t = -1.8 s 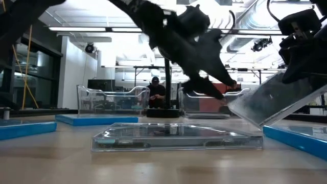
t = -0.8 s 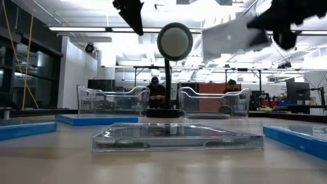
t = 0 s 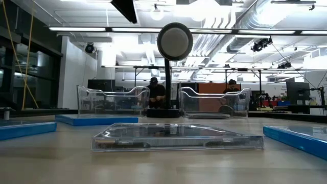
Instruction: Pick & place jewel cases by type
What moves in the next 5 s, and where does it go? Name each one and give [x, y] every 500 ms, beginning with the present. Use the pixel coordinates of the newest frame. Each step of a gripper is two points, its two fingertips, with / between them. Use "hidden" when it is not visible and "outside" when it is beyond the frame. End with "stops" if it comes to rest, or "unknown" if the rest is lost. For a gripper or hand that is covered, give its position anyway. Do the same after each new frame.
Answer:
CD jewel case with dark insert: hidden hidden hidden hidden hidden hidden hidden [187, 1] [208, 21] [216, 58] [209, 81]
robot's left gripper: [132, 17]/[135, 18] [118, 2]/[121, 3] outside outside outside stops
robot's right gripper: outside outside outside outside outside outside outside outside [222, 15]/[222, 15] [216, 49]/[216, 49] [212, 72]/[213, 72]

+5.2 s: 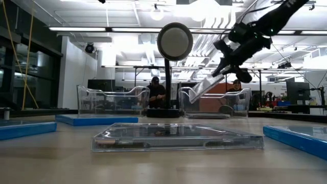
CD jewel case with dark insert: [207, 87] [207, 89] [207, 92] [208, 98] [211, 112] stops
robot's left gripper: outside outside outside outside/[98, 1] outside [104, 19]/[104, 16] [117, 55]/[122, 35] [104, 57]/[113, 29] [70, 93]/[89, 60] [96, 120]/[128, 74] [85, 125]/[121, 92]
robot's right gripper: [212, 76]/[213, 76] [213, 80]/[214, 82] [209, 74]/[212, 78] [208, 69]/[212, 78] [205, 49]/[207, 59] [218, 10]/[219, 25] [235, 34]/[242, 49] [243, 71]/[252, 83] [232, 76]/[245, 91] [226, 88]/[242, 104] [220, 81]/[235, 98]

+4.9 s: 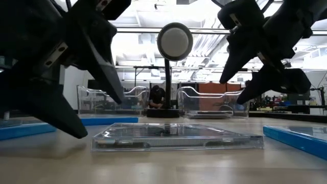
clear CD jewel case: [171, 136] [171, 136] [171, 136] [155, 124] [149, 127] [146, 118] [139, 103] [137, 103] [147, 119] [156, 136] [159, 139]
robot's left gripper: [87, 124]/[123, 90] [96, 139]/[132, 106] [95, 148]/[132, 117] [101, 145]/[135, 116] [97, 147]/[130, 120] [95, 148]/[127, 123] [95, 147]/[127, 123] [95, 147]/[127, 123] [94, 148]/[125, 124] [92, 149]/[123, 126] [93, 148]/[123, 126]
robot's right gripper: [222, 84]/[237, 101] [218, 86]/[234, 104] [206, 117]/[223, 137] [174, 90]/[187, 112] [177, 79]/[189, 106] [182, 72]/[193, 102] [166, 12]/[169, 46] [172, 37]/[176, 60] [174, 48]/[178, 68] [213, 111]/[218, 123] [209, 110]/[221, 132]

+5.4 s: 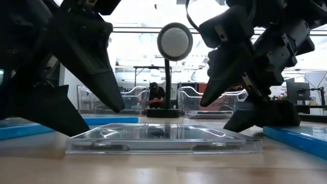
clear CD jewel case: [161, 138] [163, 137] [158, 130] [152, 122] [147, 111] [144, 97] [144, 85] [152, 80] [152, 75] [154, 77] [166, 86]
robot's left gripper: [96, 146]/[126, 124] [107, 141]/[136, 119] [107, 141]/[135, 120] [107, 141]/[136, 120] [106, 142]/[134, 121] [107, 141]/[135, 120] [119, 133]/[146, 110] [125, 128]/[143, 112] [126, 127]/[128, 126] [123, 130]/[123, 130] [133, 121]/[133, 121]
robot's right gripper: [207, 118]/[225, 142] [201, 129]/[221, 152] [184, 108]/[202, 134] [162, 64]/[174, 92] [159, 11]/[163, 48] [161, 13]/[166, 51] outside/[167, 36] outside/[167, 35] outside/[167, 35] outside/[165, 30] outside/[163, 32]

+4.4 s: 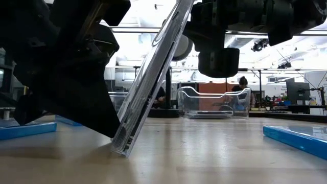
clear CD jewel case: [152, 75] [164, 84] [176, 93] [188, 102] [186, 97] [184, 92] [186, 95] [177, 73] [170, 33] [171, 11] hidden
blue Blu-ray case: [18, 129] [21, 129] [24, 129] [27, 130] stops
robot's left gripper: [123, 130]/[123, 130] [131, 123]/[131, 123] [141, 118]/[141, 117] [140, 120]/[140, 120] [138, 121]/[138, 121] [109, 96]/[109, 96] [100, 70]/[100, 70] [85, 65]/[85, 65] [68, 42]/[68, 42] [65, 37]/[65, 37] [78, 18]/[78, 18]
robot's right gripper: outside/[167, 34] outside/[164, 30] [164, 10]/[168, 49] [187, 54]/[198, 92] [192, 72]/[196, 83] [198, 77]/[198, 77] [202, 79]/[202, 79] [186, 59]/[186, 59] [169, 26]/[169, 26] outside outside

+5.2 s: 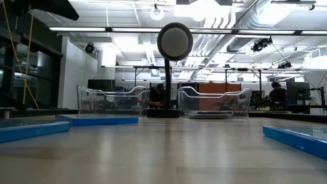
robot's left gripper: [79, 14]/[79, 14] outside outside outside outside outside outside outside outside outside outside
robot's right gripper: outside outside outside outside outside outside outside [219, 22]/[219, 22] [219, 65]/[219, 65] [216, 83]/[216, 83] [213, 86]/[213, 86]

